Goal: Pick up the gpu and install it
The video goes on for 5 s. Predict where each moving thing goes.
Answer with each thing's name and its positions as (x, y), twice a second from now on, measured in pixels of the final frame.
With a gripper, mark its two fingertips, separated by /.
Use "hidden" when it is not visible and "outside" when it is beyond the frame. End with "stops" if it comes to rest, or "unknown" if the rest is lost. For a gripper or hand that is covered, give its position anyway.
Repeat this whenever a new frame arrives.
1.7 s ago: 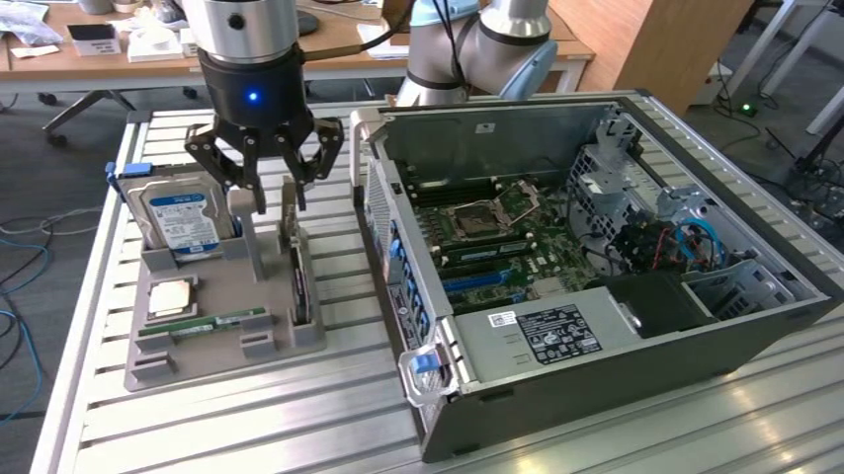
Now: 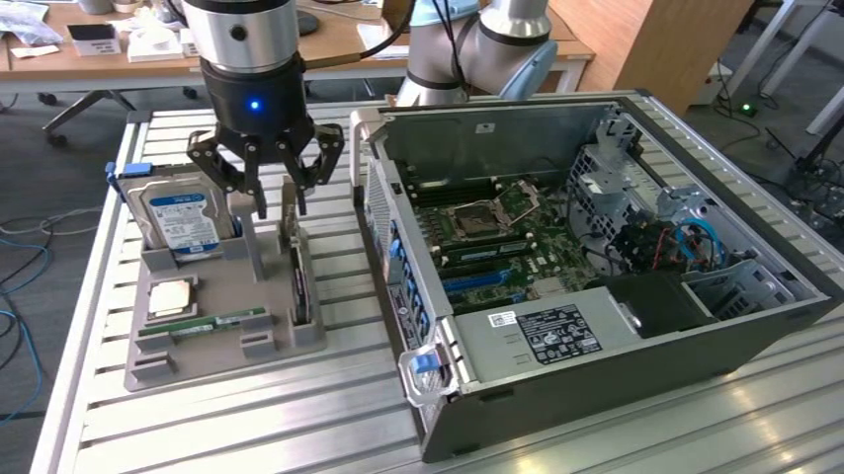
gripper: (303, 211)/(267, 214) (303, 212)/(267, 216) (303, 215)/(268, 218) (304, 218)/(269, 221) (304, 221)/(269, 224) (304, 221)/(269, 224) (304, 221)/(269, 224) (305, 224)/(270, 227) stops

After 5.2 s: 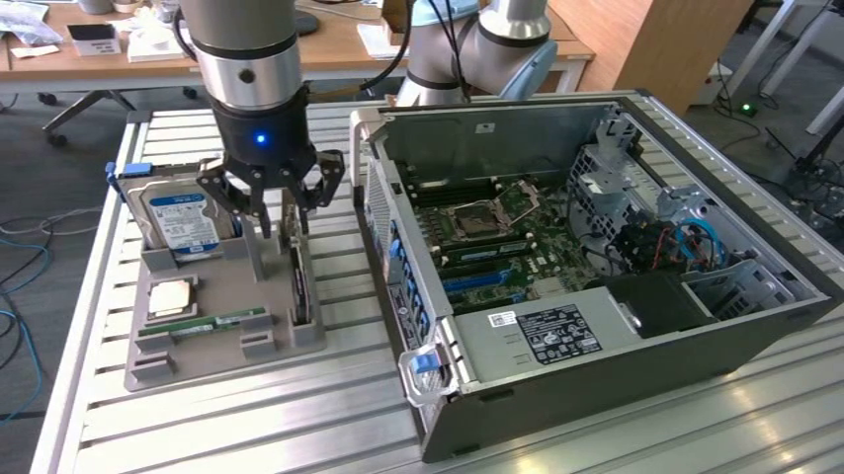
gripper: (305, 229)/(271, 232) (306, 233)/(272, 236) (306, 236)/(273, 239) (306, 236)/(273, 240) (308, 236)/(275, 239) (310, 236)/(277, 239) (311, 238)/(277, 241) (311, 240)/(278, 244) (312, 243)/(278, 246) (312, 246)/(279, 250) (313, 251)/(280, 254)

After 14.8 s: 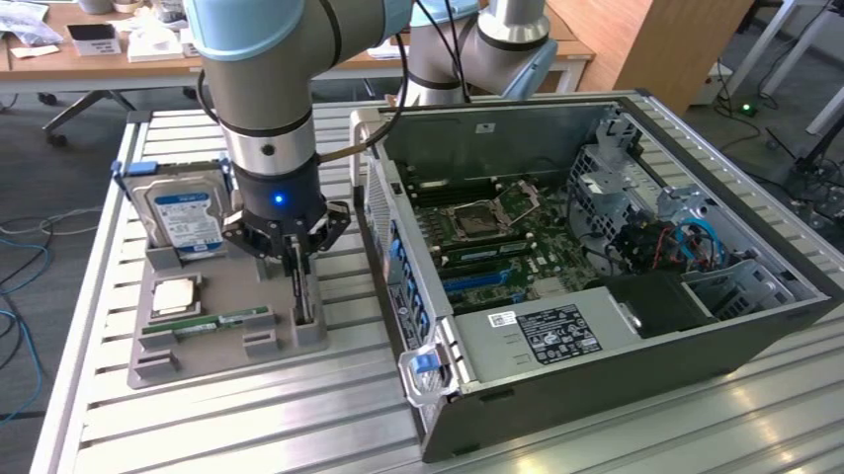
graphics card: (298, 263) (298, 261) (297, 259) (296, 255) (294, 248) (293, 241) (292, 235) (291, 231) stops
gripper: (307, 268)/(293, 270) (307, 268)/(293, 270) (306, 265)/(292, 267) (306, 260)/(291, 262) (305, 252)/(290, 253) (303, 241)/(288, 243) (302, 234)/(286, 236) stops

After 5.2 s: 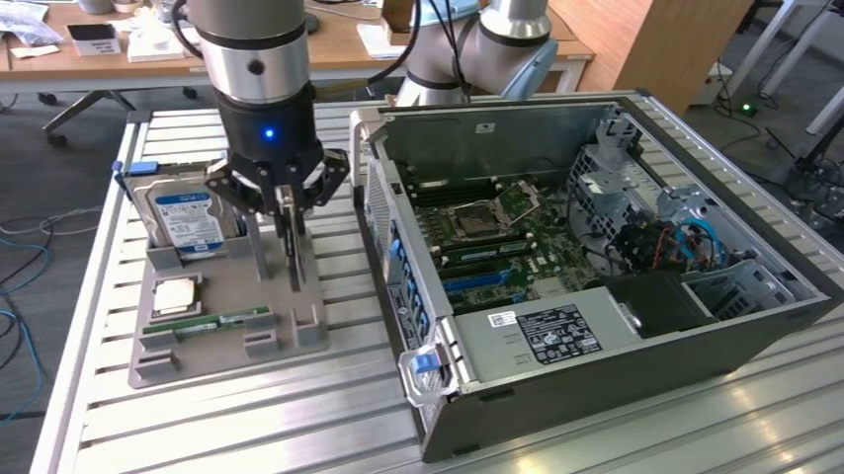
graphics card: (291, 228) (291, 222) (290, 216) (290, 210) (289, 205) (288, 199) (287, 192) (286, 183) (285, 175) (283, 169) (282, 162)
gripper: (301, 230)/(285, 232) (300, 225)/(284, 227) (299, 218)/(283, 221) (298, 212)/(282, 214) (297, 207)/(281, 209) (296, 201)/(279, 203) (295, 193)/(278, 196) (293, 184)/(276, 187) (292, 176)/(275, 179) (291, 169)/(273, 171) (290, 160)/(272, 163)

